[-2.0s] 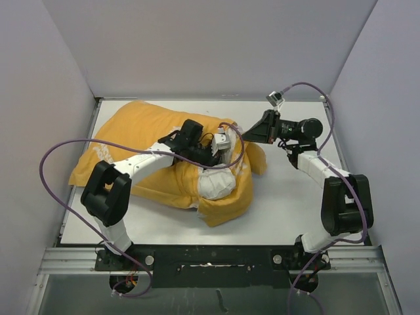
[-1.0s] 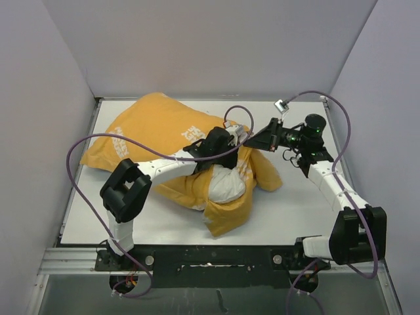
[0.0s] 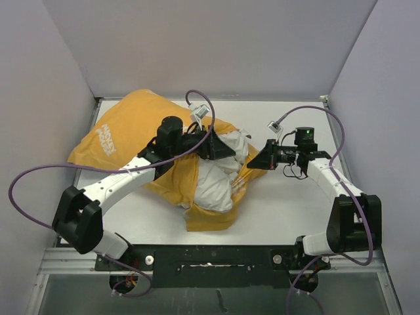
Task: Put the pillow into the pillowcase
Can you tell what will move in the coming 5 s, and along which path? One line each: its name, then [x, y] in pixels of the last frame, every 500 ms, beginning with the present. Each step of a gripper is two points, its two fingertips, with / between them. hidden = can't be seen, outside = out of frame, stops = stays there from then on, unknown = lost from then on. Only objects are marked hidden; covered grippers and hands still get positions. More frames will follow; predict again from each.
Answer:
yellow and blue pillowcase: [164, 155] [167, 155] [174, 155] [175, 156] [164, 155] [163, 154] [166, 152] [172, 146] [182, 143] [185, 159] [184, 159]
white pillow: [165, 152] [167, 152] [172, 151] [172, 152] [164, 150] [162, 149] [164, 146] [168, 138] [176, 134] [177, 151] [176, 152]
robot's left gripper: [228, 151]/[235, 152] [239, 138]/[247, 143] [238, 158]/[239, 158] [240, 160]/[242, 161] [228, 140]/[229, 139] [226, 186]/[226, 216] [221, 191]/[221, 195] [204, 165]/[206, 166] [215, 178]/[218, 180] [223, 152]/[225, 155] [239, 142]/[240, 143]
robot's right gripper: [248, 165]/[248, 165] [247, 164]/[247, 163] [257, 156]/[257, 156] [238, 149]/[238, 149] [244, 159]/[244, 158] [245, 153]/[246, 153] [246, 154]/[246, 154] [248, 156]/[248, 155] [251, 146]/[251, 146] [254, 144]/[254, 144] [257, 144]/[258, 143]

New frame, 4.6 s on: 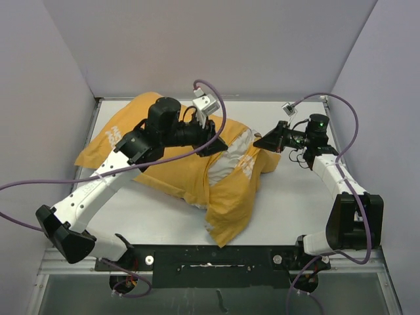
yellow and blue pillowcase: [186, 161] [184, 159] [184, 161] [181, 159] [178, 159] [175, 160] [177, 159] [185, 161] [192, 162] stops
white pillow: [177, 154] [176, 152] [176, 154] [173, 151] [171, 152] [168, 156] [171, 155] [178, 156] [184, 156] stops
robot's left gripper: [225, 144]/[228, 148] [237, 149]/[238, 149] [231, 157]/[235, 159] [214, 151]/[225, 157] [223, 173]/[224, 174] [234, 165]/[244, 179] [226, 130]/[241, 141] [231, 144]/[232, 145] [243, 155]/[243, 155] [226, 139]/[234, 147] [210, 161]/[221, 168]
robot's right gripper: [254, 143]/[255, 143] [259, 143]/[259, 143] [241, 143]/[242, 143] [248, 151]/[248, 151] [249, 147]/[249, 146] [237, 132]/[238, 132] [243, 139]/[243, 139] [251, 127]/[251, 127] [234, 131]/[236, 129] [275, 127]/[277, 111] [255, 136]/[264, 123]

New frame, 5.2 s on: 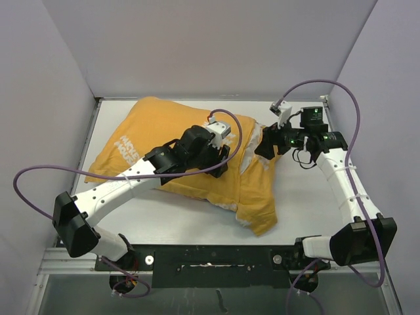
yellow and blue pillowcase: [193, 159] [194, 153] [196, 150] [199, 148] [206, 165] [213, 182] [220, 199] [217, 187] [214, 173] [211, 160] [210, 160]
white pillow: [184, 154] [185, 148] [187, 146] [189, 145] [197, 162] [205, 180] [214, 197] [211, 186] [209, 173] [206, 160] [205, 160]
robot's left gripper: [215, 160]/[226, 167] [227, 161]/[228, 161] [227, 160]/[235, 167] [186, 160]/[200, 173] [184, 161]/[186, 173] [182, 133]/[183, 135] [191, 93]/[214, 107] [172, 145]/[183, 152] [191, 181]/[197, 183] [189, 144]/[197, 144] [164, 100]/[180, 117]
robot's right gripper: [256, 151]/[267, 143] [246, 147]/[246, 146] [244, 138]/[251, 132] [262, 174]/[265, 144] [258, 181]/[259, 174] [263, 149]/[264, 146] [283, 132]/[303, 119] [262, 179]/[262, 149] [250, 189]/[250, 185] [262, 129]/[275, 106] [283, 102]/[310, 77]

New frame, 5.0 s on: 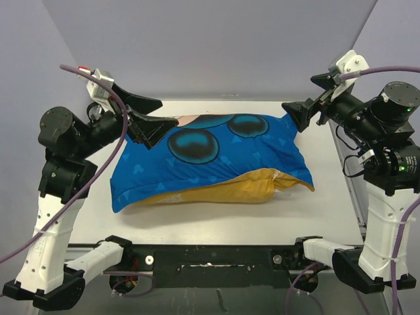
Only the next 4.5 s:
robot's left gripper: [164, 101]/[179, 118] [164, 111]/[180, 126] [164, 114]/[180, 129] [164, 116]/[181, 131] [162, 118]/[178, 134] [164, 124]/[180, 139] stops
robot's right gripper: [283, 102]/[310, 77] [282, 102]/[309, 82] [284, 106]/[311, 86] [284, 110]/[310, 92] [284, 114]/[310, 96] [285, 116]/[310, 98] [283, 118]/[307, 99] [286, 116]/[312, 98] [288, 115]/[315, 99] [288, 115]/[316, 98]

